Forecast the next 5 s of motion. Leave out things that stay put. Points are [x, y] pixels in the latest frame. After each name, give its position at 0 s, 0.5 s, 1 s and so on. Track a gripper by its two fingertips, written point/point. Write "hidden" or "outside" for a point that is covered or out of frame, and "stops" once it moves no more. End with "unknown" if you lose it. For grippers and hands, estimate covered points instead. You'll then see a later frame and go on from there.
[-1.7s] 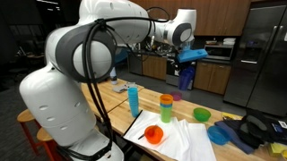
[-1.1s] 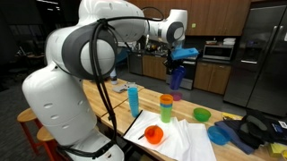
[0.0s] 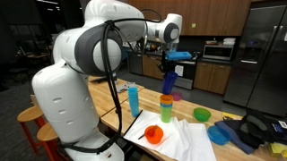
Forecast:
dark blue cup: [170, 83] [169, 84] [169, 85] [168, 87] [168, 91] [167, 98] [166, 102] stops
gripper: [165, 78]/[164, 78] [165, 79]/[164, 79] [165, 80]/[164, 80] [165, 81]/[164, 81] [165, 85]/[164, 85] [166, 85]/[162, 85] [166, 85]/[162, 85] [169, 84]/[162, 85] [168, 79]/[157, 81] [165, 80]/[155, 82] [166, 84]/[156, 86]

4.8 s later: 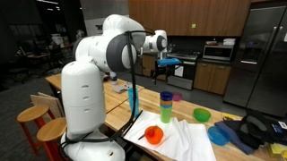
gripper: [166, 83]/[156, 84] [167, 84]/[156, 86] [168, 85]/[158, 87] [182, 93]/[172, 95] [184, 88]/[175, 92] [178, 85]/[170, 88] [172, 85]/[163, 87] [168, 84]/[158, 85] [167, 87]/[156, 87] [166, 90]/[156, 89] [166, 91]/[156, 90]

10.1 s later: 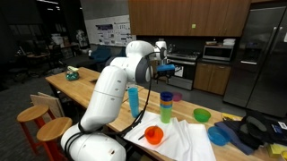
gripper: [168, 82]/[158, 84] [169, 82]/[159, 83] [170, 83]/[159, 84] [166, 90]/[156, 90] [166, 91]/[156, 91] [166, 91]/[156, 92] [168, 92]/[159, 93] [172, 94]/[162, 96] [174, 97]/[164, 98] [173, 99]/[164, 100] [169, 101]/[165, 101]

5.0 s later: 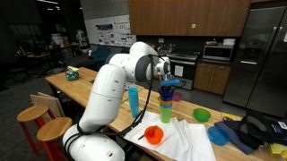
yellow cup: [163, 102] [163, 96] [163, 90] [163, 83] [162, 73] [162, 69] [164, 69] [165, 70] [161, 74] [161, 75] [163, 77]
gripper: [169, 101]/[165, 101] [167, 100]/[166, 100] [168, 93]/[167, 93] [169, 82]/[168, 82] [168, 70]/[167, 70] [167, 66]/[166, 66] [169, 67]/[168, 67] [171, 66]/[171, 66] [166, 71]/[165, 71] [165, 72]/[164, 72] [167, 74]/[166, 74]

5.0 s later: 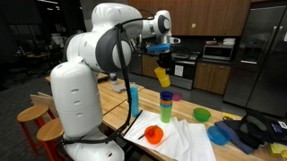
yellow cup: [163, 77] [164, 84] [163, 85] [160, 85] [159, 84] [162, 83] [165, 83] [166, 85] [166, 88] [166, 101] [166, 101]
gripper: [167, 74]/[166, 74] [169, 81]/[168, 81] [173, 88]/[172, 87] [169, 85]/[168, 85] [164, 84]/[164, 84] [167, 83]/[166, 83] [171, 82]/[170, 82] [172, 84]/[172, 84] [171, 84]/[171, 84] [172, 85]/[167, 84] [172, 85]/[167, 84]

